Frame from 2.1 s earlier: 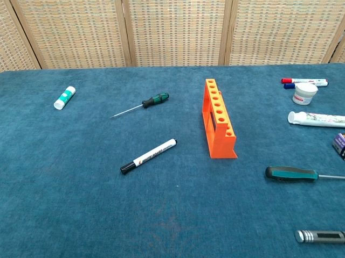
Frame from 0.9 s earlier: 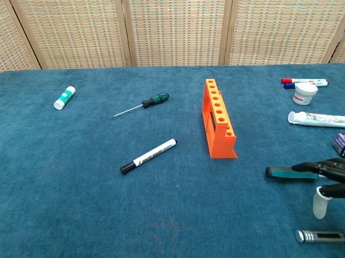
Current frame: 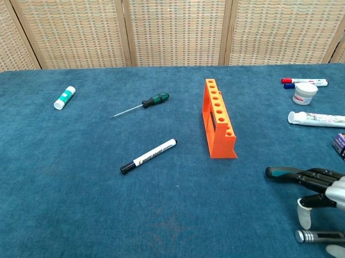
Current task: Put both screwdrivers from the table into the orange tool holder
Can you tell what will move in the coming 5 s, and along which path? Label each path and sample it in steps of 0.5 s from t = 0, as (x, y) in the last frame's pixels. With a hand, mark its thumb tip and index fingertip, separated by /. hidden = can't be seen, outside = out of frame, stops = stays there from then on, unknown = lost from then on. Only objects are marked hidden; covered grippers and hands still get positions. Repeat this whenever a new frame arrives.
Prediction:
gray metal-handled screwdriver: (325, 237) (325, 237) (326, 236) (316, 206) (314, 109) (270, 46) (229, 40) (226, 55) (231, 57) (233, 61) (231, 73)
five-fingered robot hand: (328, 249)/(306, 227) (319, 249)/(301, 229) (320, 246)/(312, 232) (313, 217)/(306, 198) (312, 113)/(307, 96) (270, 38)/(269, 24) (228, 28)/(229, 18) (223, 47)/(224, 37) (228, 50)/(228, 41) (230, 54)/(230, 44) (228, 65)/(228, 55)

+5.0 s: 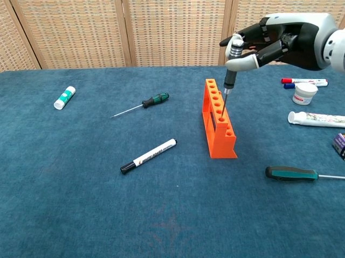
gray metal-handled screwdriver: (231, 73) (231, 90) (230, 96) (228, 102) (226, 105) (225, 108) stops
five-fingered robot hand: (228, 65)/(228, 55) (227, 83)/(227, 74) (227, 90)/(227, 80) (225, 96)/(225, 87) (223, 100)/(223, 91) (222, 103)/(220, 90) (226, 104)/(216, 72) (263, 110)/(248, 70) (303, 168)/(286, 135) (293, 179)/(284, 153) (285, 181)/(278, 160)

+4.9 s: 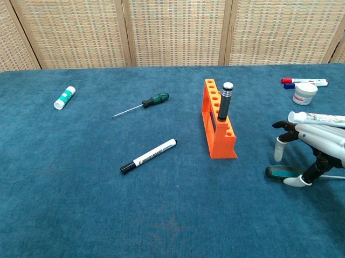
large teal and black screwdriver: (301, 174) (299, 172) (293, 159) (282, 116) (277, 65) (259, 29) (239, 23) (234, 33) (233, 38) (227, 34) (222, 35)
five-fingered robot hand: (285, 181)/(278, 160) (283, 178)/(277, 161) (280, 163)/(274, 145) (281, 112)/(278, 91) (284, 54)/(284, 33) (268, 8)/(268, 4) (246, 0)/(246, 0) (238, 11)/(239, 0) (236, 19)/(236, 0) (230, 15)/(231, 0) (224, 15)/(225, 0)

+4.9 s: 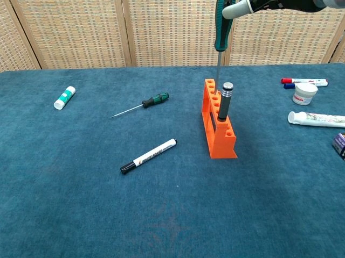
large teal and black screwdriver: (222, 34) (221, 39) (222, 43) (221, 57) (219, 70) (218, 78) (216, 83) stops
five-fingered robot hand: (224, 13)/(225, 0) (222, 22)/(224, 2) (223, 27)/(226, 7) (223, 44)/(225, 24) (221, 58)/(223, 39) (220, 67)/(221, 49) (219, 73)/(220, 55) (217, 75)/(218, 56) (216, 75)/(217, 57) (215, 77)/(213, 59) (226, 61)/(222, 37)

